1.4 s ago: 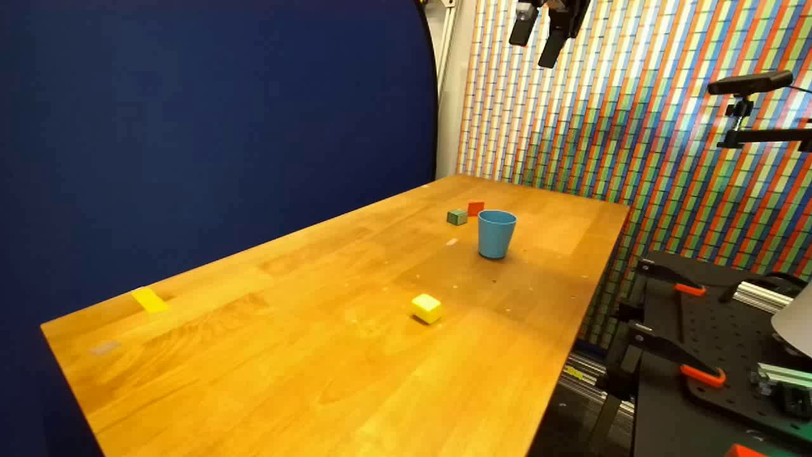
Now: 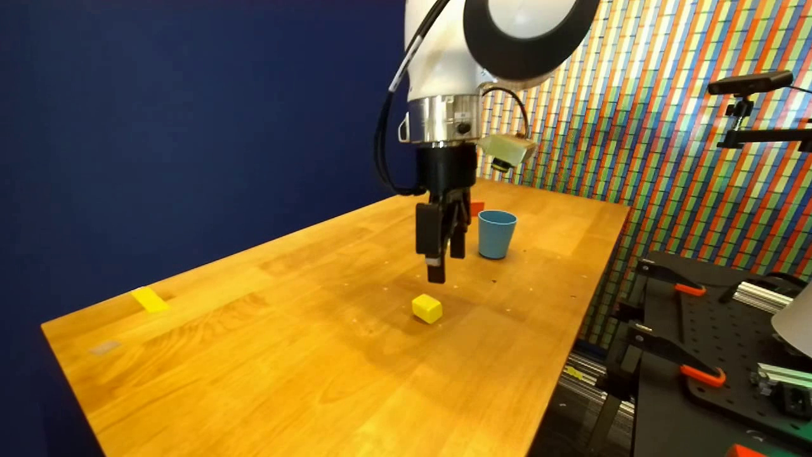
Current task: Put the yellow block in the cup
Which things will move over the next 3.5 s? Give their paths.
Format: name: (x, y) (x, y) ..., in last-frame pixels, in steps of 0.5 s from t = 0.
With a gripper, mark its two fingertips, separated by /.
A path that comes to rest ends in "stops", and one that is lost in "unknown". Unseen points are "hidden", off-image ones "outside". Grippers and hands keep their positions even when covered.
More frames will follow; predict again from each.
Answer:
yellow block: (426, 308) (426, 308) (426, 308) (426, 308) (438, 305) (453, 275) (463, 204) (487, 183)
gripper: (455, 258)/(437, 282) (407, 286)/(379, 315) (412, 275)/(377, 302) (429, 281)/(390, 305) (442, 292)/(419, 306) (453, 272)/(438, 279) (463, 193)/(448, 197) (496, 181)/(482, 185)

